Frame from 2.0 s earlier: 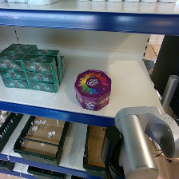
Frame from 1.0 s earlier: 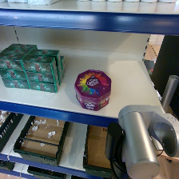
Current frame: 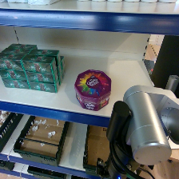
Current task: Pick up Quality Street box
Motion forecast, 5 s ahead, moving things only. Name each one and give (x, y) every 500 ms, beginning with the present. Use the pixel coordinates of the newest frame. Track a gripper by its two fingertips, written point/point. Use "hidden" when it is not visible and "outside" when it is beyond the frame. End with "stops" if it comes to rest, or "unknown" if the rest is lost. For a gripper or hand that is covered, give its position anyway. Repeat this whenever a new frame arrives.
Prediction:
black robot gripper: (98, 164)/(121, 177) (95, 158)/(118, 173) (92, 149)/(114, 166) (90, 136)/(110, 154) (89, 125)/(107, 146) (88, 115)/(103, 138) (88, 106)/(102, 132) (88, 98)/(101, 125) (89, 91)/(100, 119) (89, 86)/(99, 115) (90, 84)/(99, 112)

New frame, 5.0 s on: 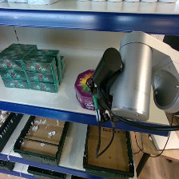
purple Quality Street box: (93, 90) (93, 90) (93, 90) (93, 90) (93, 90) (91, 89) (89, 88) (87, 87) (90, 83) (93, 79) (94, 76)
black robot gripper: (90, 84)/(99, 112) (90, 83)/(98, 110) (91, 83)/(98, 109) (92, 84)/(98, 109) (93, 85)/(97, 109) (94, 86)/(97, 107) (94, 86)/(98, 105) (94, 86)/(98, 102) (96, 83)/(99, 100) (98, 81)/(100, 97) (99, 79)/(102, 95)

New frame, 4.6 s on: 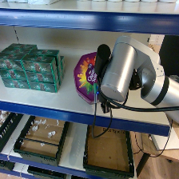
purple Quality Street box: (93, 78) (94, 76) (94, 73) (95, 72) (93, 70) (92, 72) (89, 73) (86, 75) (84, 78) (77, 89) (72, 100)
black robot gripper: (98, 80)/(101, 96) (99, 79)/(102, 95) (100, 77)/(103, 94) (101, 76)/(103, 93) (100, 76)/(103, 93) (98, 79)/(101, 96) (96, 81)/(99, 97) (94, 83)/(98, 100) (92, 86)/(96, 103) (88, 96)/(92, 113) (86, 104)/(90, 121)

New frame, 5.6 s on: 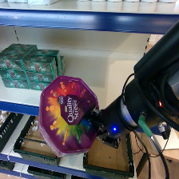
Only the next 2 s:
purple Quality Street box: (69, 116) (70, 127) (74, 136) (80, 147) (84, 152)
black robot gripper: (84, 117)/(88, 133) (85, 124)/(89, 139) (89, 132)/(92, 145) (94, 140)/(96, 153) (98, 145)/(99, 157)

